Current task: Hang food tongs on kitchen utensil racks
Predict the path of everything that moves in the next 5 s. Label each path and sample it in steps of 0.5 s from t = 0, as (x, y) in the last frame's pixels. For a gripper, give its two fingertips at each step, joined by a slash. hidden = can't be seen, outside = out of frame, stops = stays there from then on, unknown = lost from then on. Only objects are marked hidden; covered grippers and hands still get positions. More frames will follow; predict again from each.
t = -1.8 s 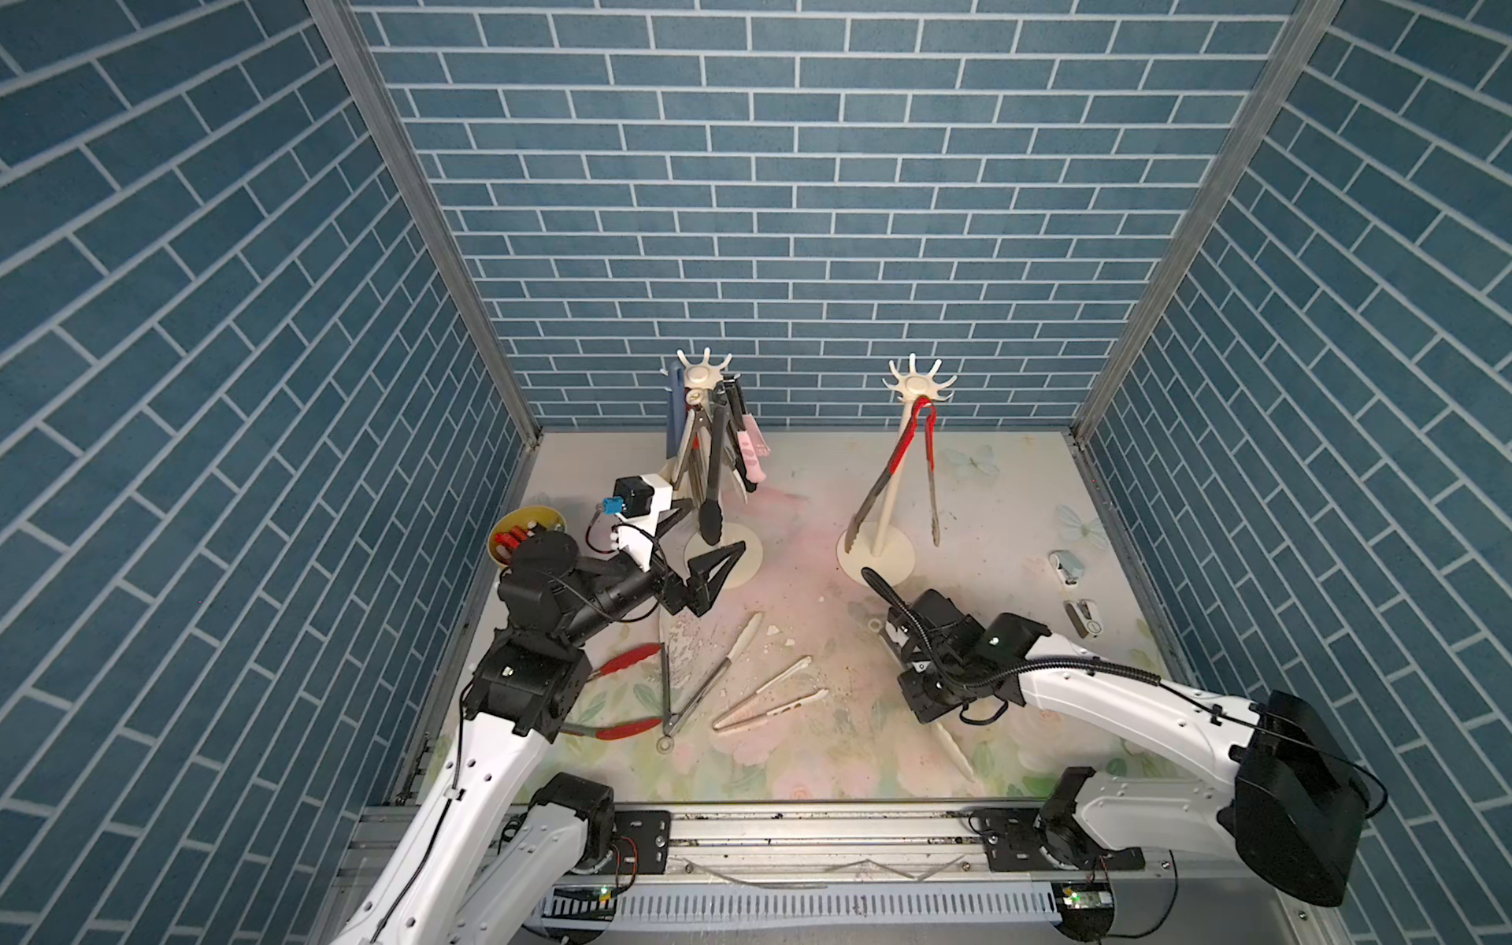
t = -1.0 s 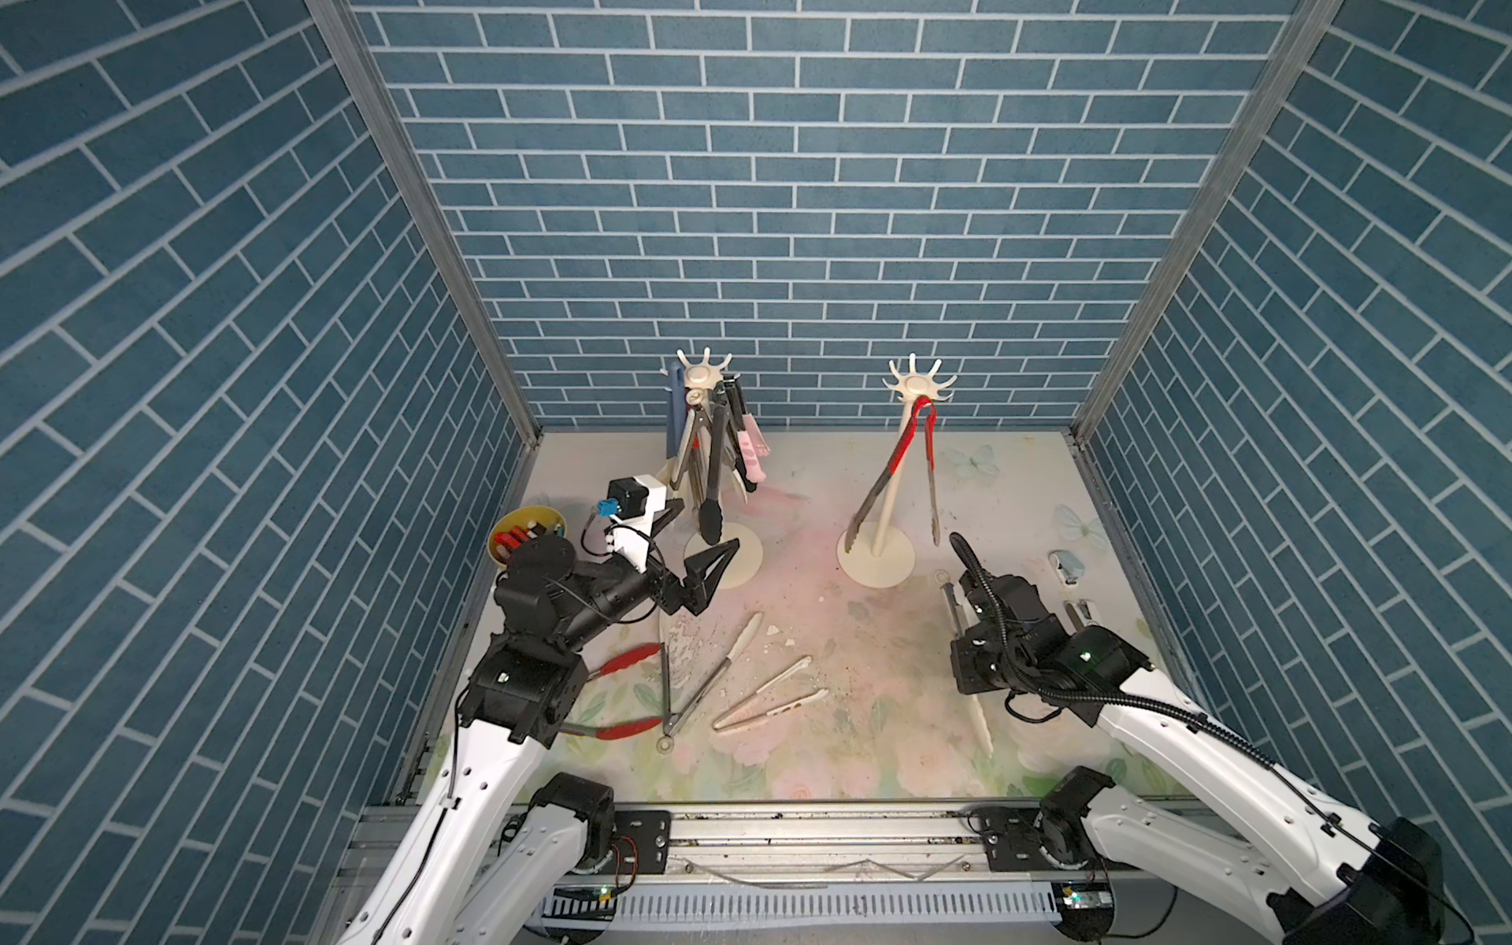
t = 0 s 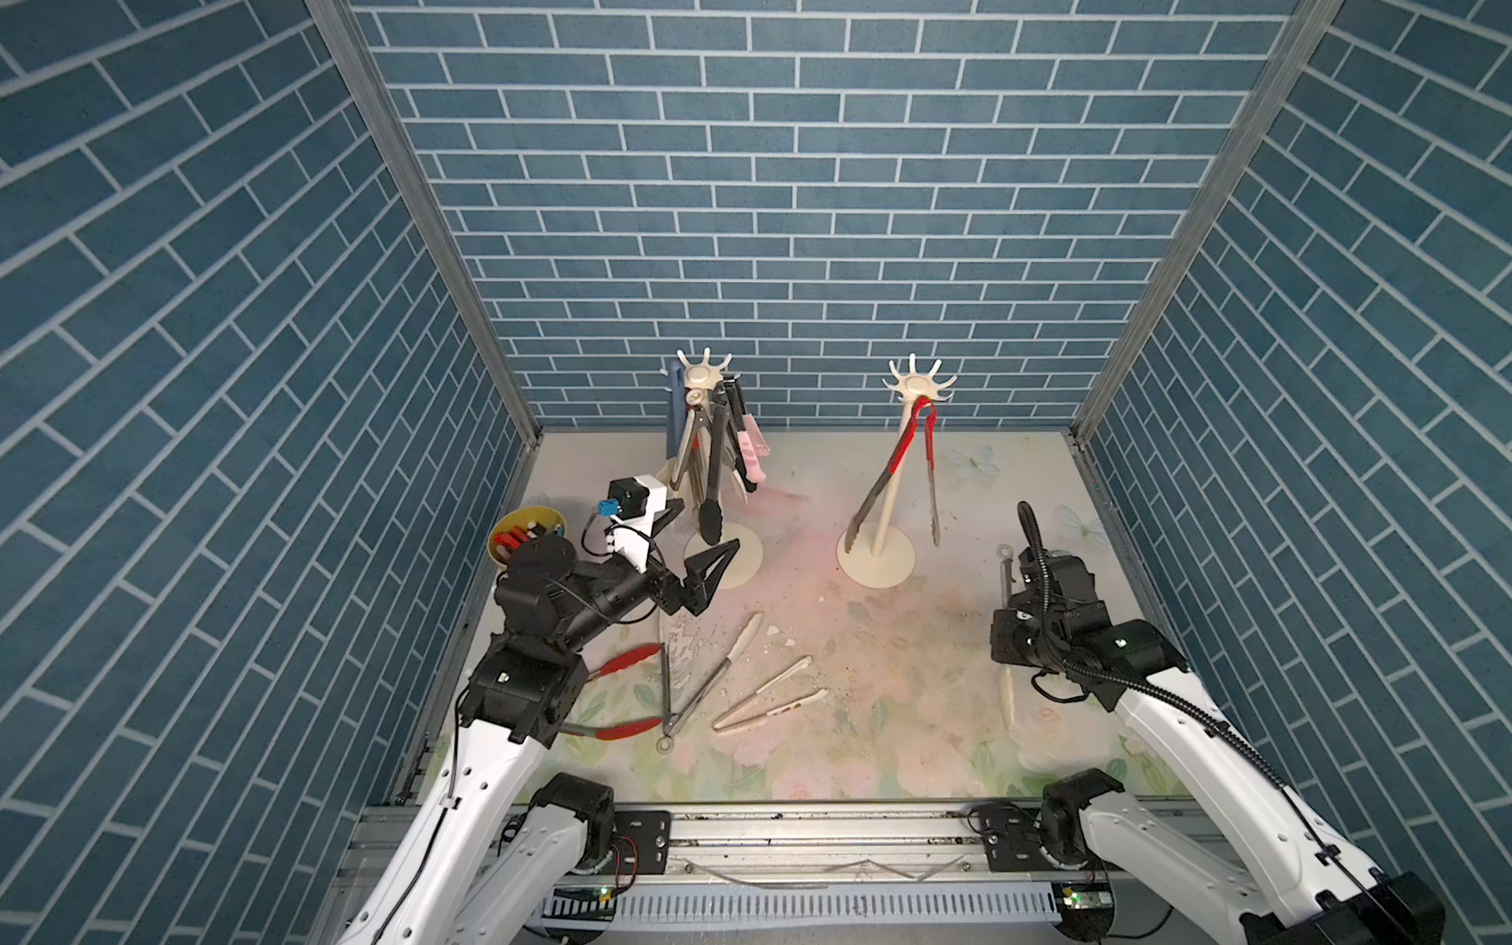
steel tongs with cream tips: (1009, 640) (1022, 622) (1034, 600) (1045, 554) (1047, 513) (1042, 484) (1042, 463) (1030, 461) (1016, 468) (1003, 478) (988, 483)
robot's right gripper: (999, 632)/(1006, 633) (1014, 615)/(1021, 616) (1022, 587)/(1029, 590) (1031, 550)/(1036, 553) (1031, 505)/(1035, 508) (1025, 476)/(1029, 478) (1025, 457)/(1029, 457) (1012, 454)/(1015, 453) (993, 466)/(994, 465) (984, 478)/(985, 477) (964, 481)/(966, 479)

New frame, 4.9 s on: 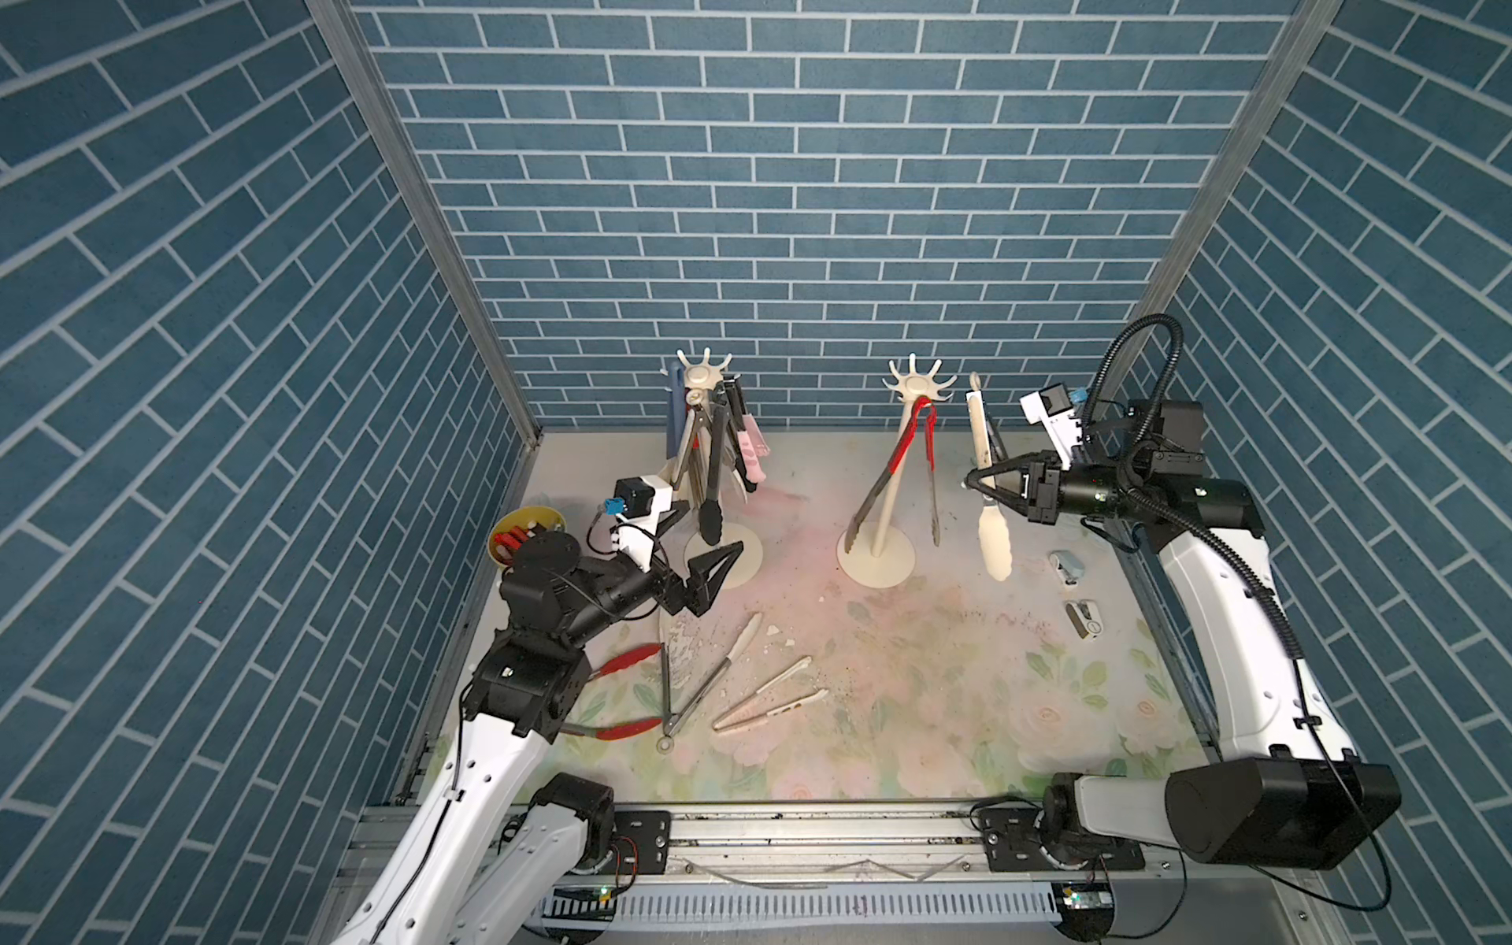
steel tongs with cream tips: (990, 482) (980, 487) (974, 489) (971, 489) (970, 488) (964, 486) (959, 482) (937, 471) stops
robot's left gripper: (690, 505)/(741, 545) (690, 505)/(741, 545) (690, 505)/(741, 545) (690, 505)/(741, 545) (690, 505)/(741, 545) (690, 505)/(741, 545) (690, 506)/(741, 546) (690, 506)/(741, 546) (689, 506)/(741, 545) (699, 510)/(751, 547) (687, 540)/(742, 557)
robot's right gripper: (969, 479)/(971, 477) (956, 486)/(958, 485) (952, 490)/(955, 488) (951, 493)/(953, 491) (948, 493)/(951, 491) (944, 490)/(947, 488) (942, 489)/(944, 486) (936, 511)/(950, 507) (939, 533)/(962, 529) (935, 575)/(958, 571) (916, 606)/(939, 597)

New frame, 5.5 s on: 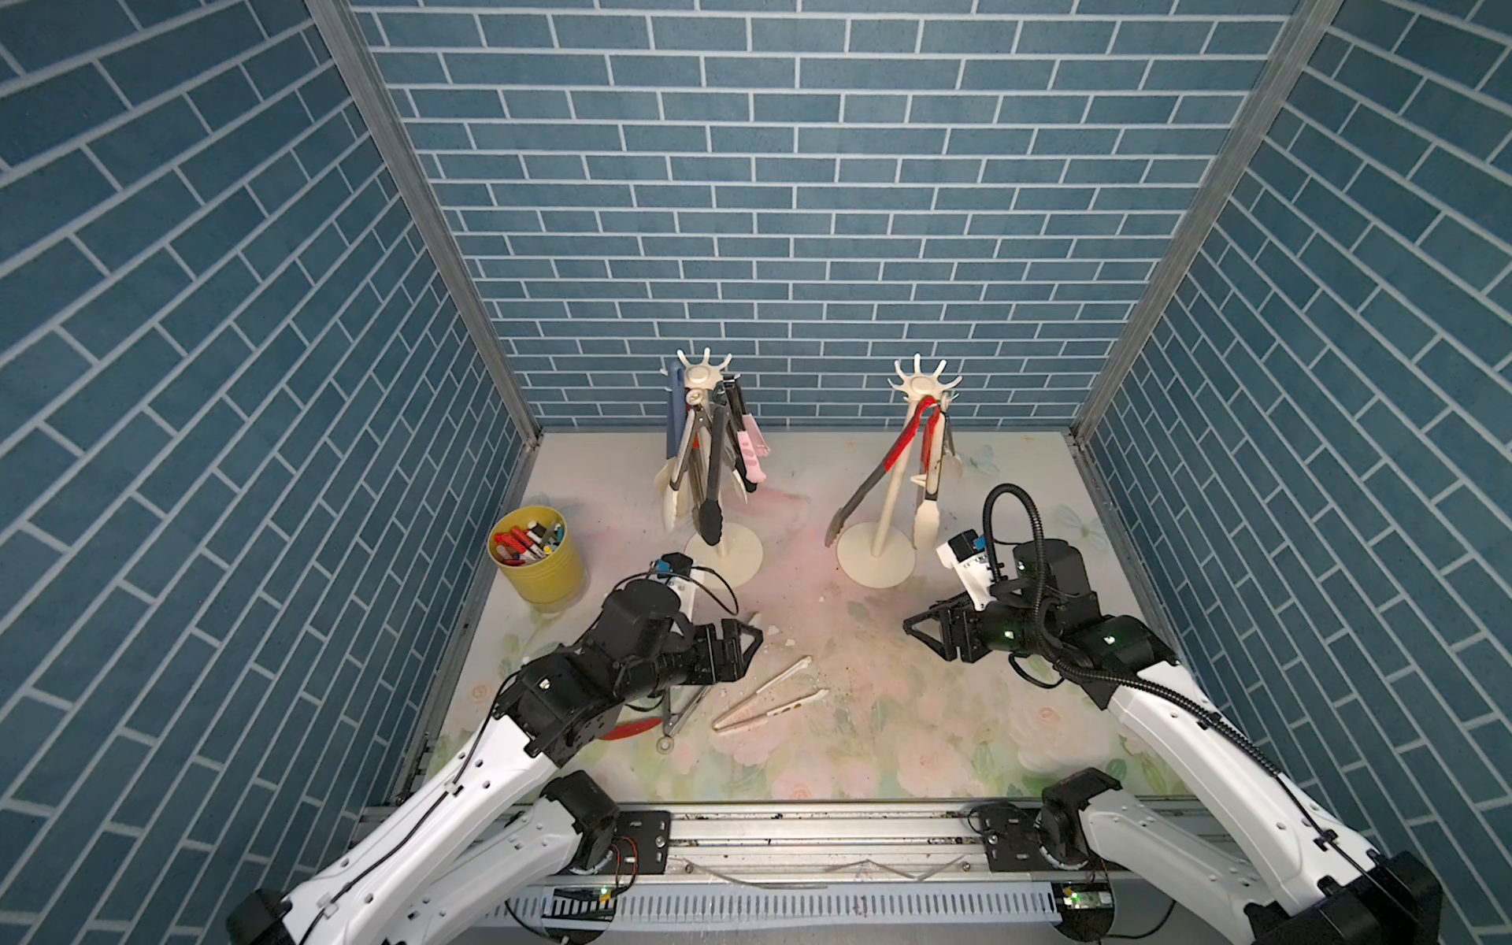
small cream tongs: (770, 699) (770, 699) (767, 685) (764, 670) (762, 659) hidden hidden (771, 657) (781, 666) stops
robot's left gripper: (711, 639)/(761, 636) (745, 721)/(767, 719) (723, 741)/(737, 740) (736, 699)/(751, 700) (750, 683)/(770, 684) (764, 656)/(799, 661) (758, 638)/(792, 650) (770, 644)/(792, 653) (803, 649)/(811, 650) (805, 641)/(819, 639) (720, 677)/(728, 678)

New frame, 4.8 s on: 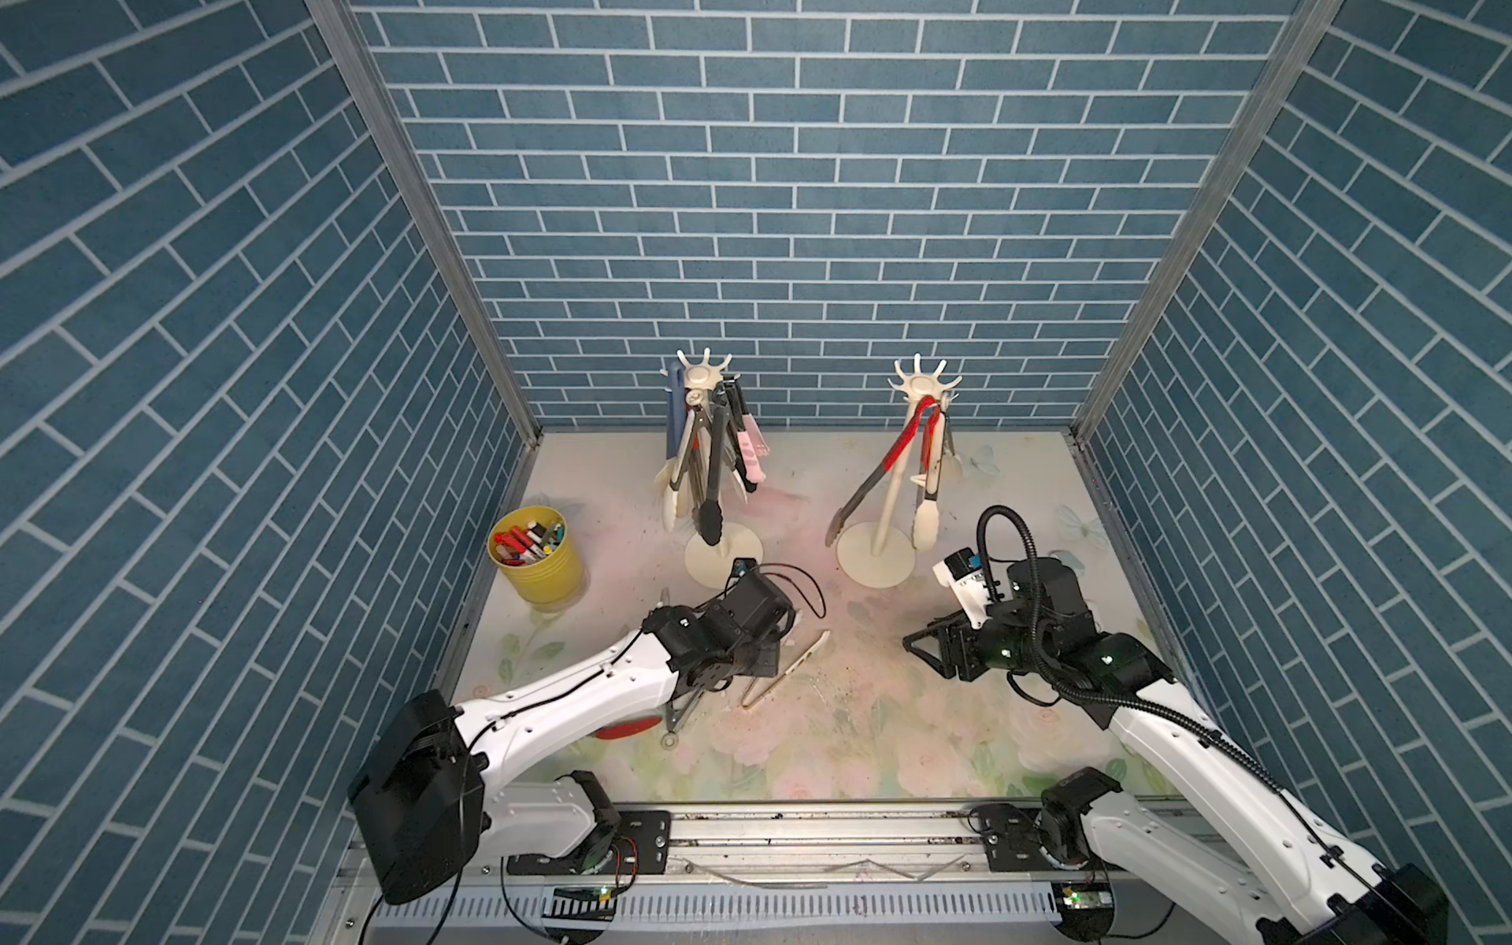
small cream tongs: (787, 671) hidden hidden hidden hidden (867, 666) (866, 668) (865, 669) (864, 666) (860, 657) hidden
robot's left gripper: (753, 645)/(764, 645) (721, 688)/(727, 689) (750, 698)/(755, 700) (847, 701)/(853, 703) (849, 671)/(876, 690) (838, 643)/(846, 696) (840, 639)/(829, 681) (850, 642)/(838, 676) (845, 652)/(841, 665) (843, 661)/(841, 666) (854, 650)/(853, 655)
robot's right gripper: (905, 643)/(927, 631) (903, 643)/(928, 629) (911, 636)/(938, 621) (918, 636)/(947, 621) (934, 639)/(966, 625) stops

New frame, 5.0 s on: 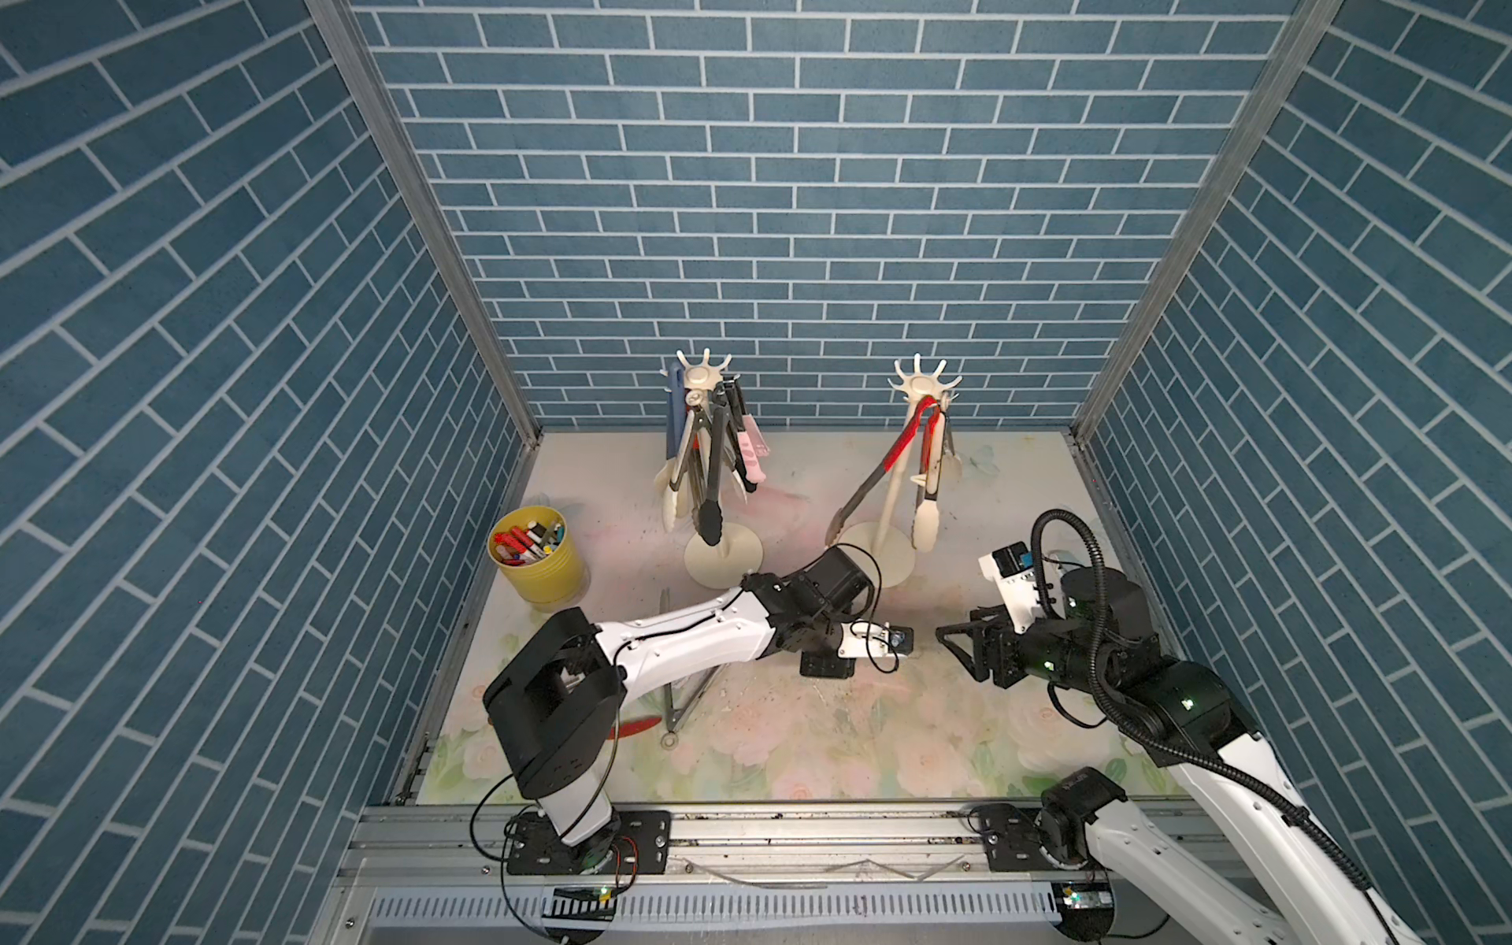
small cream tongs: hidden hidden (862, 532) (871, 494) (879, 462) stops
robot's left gripper: (854, 650)/(853, 655) (869, 617)/(870, 623) (854, 541)/(857, 546) (864, 489)/(868, 494) (878, 472)/(882, 475) (878, 451)/(883, 454) (876, 449)/(880, 452) (852, 459)/(888, 485) (770, 477)/(831, 509) (700, 591)/(752, 611) (697, 630)/(733, 640)

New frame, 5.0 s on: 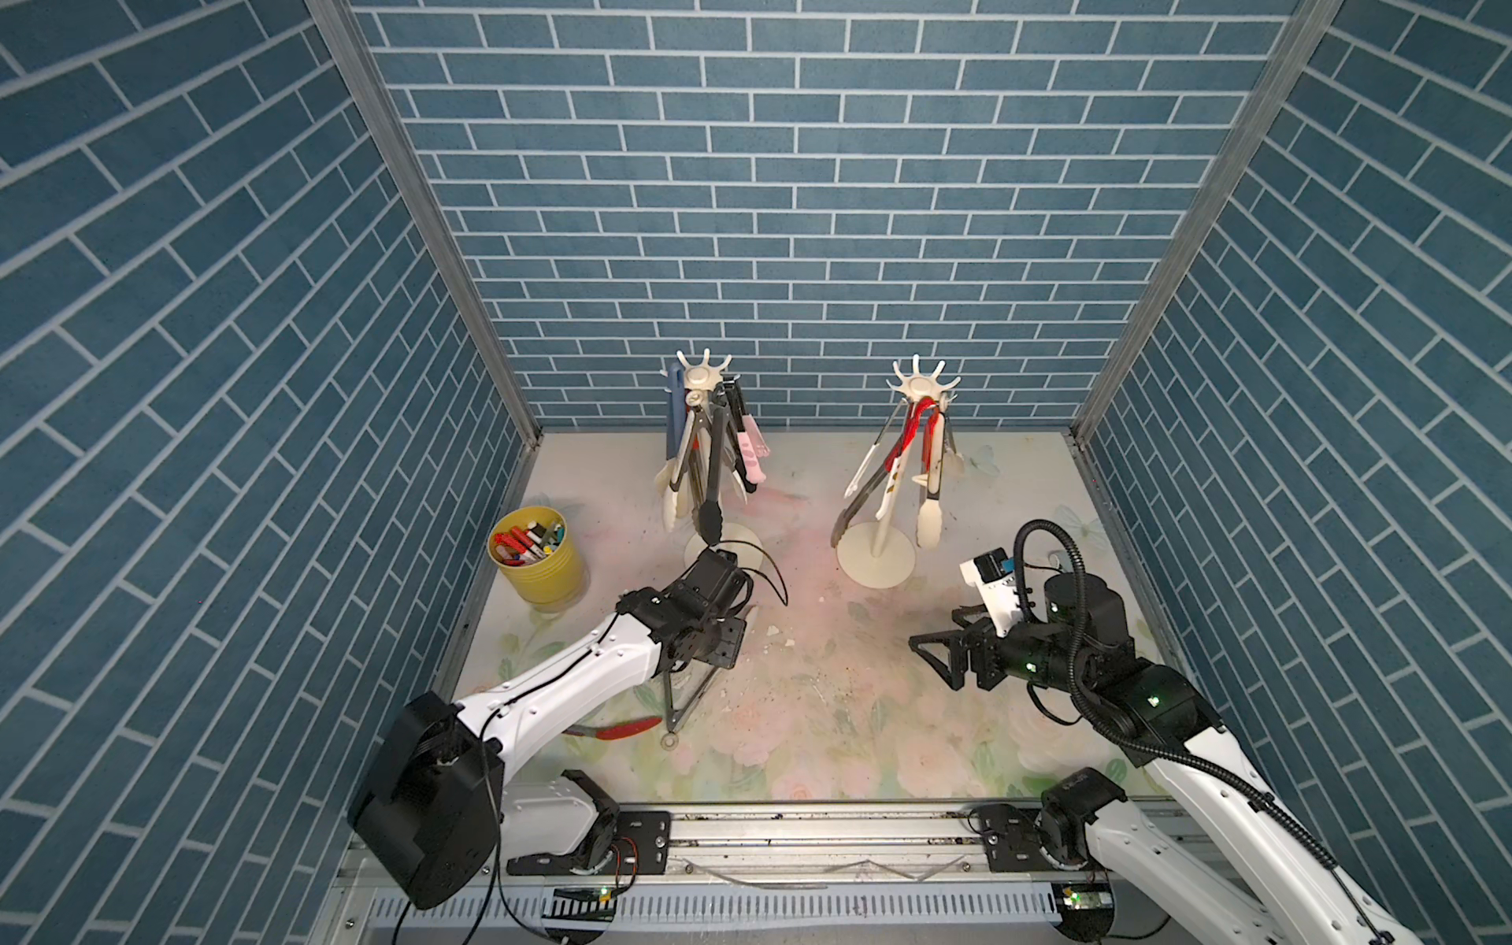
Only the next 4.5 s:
steel tongs with cream tips: (695, 673) (695, 673) (727, 680) (758, 687) (774, 680) (787, 674) stops
robot's left gripper: (697, 630)/(733, 640) (694, 670)/(722, 677) (717, 676)/(732, 681) (773, 692)/(781, 700) (801, 692)/(804, 699) (789, 693)/(789, 717) (773, 630)/(800, 688) (674, 642)/(737, 672) (620, 660)/(691, 671) (606, 661)/(677, 667)
robot's right gripper: (912, 641)/(951, 617) (910, 647)/(947, 621) (912, 648)/(948, 620) (913, 648)/(950, 622) (911, 647)/(948, 623) (906, 645)/(945, 623) (903, 640)/(939, 616) (855, 676)/(881, 643) (793, 693)/(802, 651) (788, 721)/(791, 686)

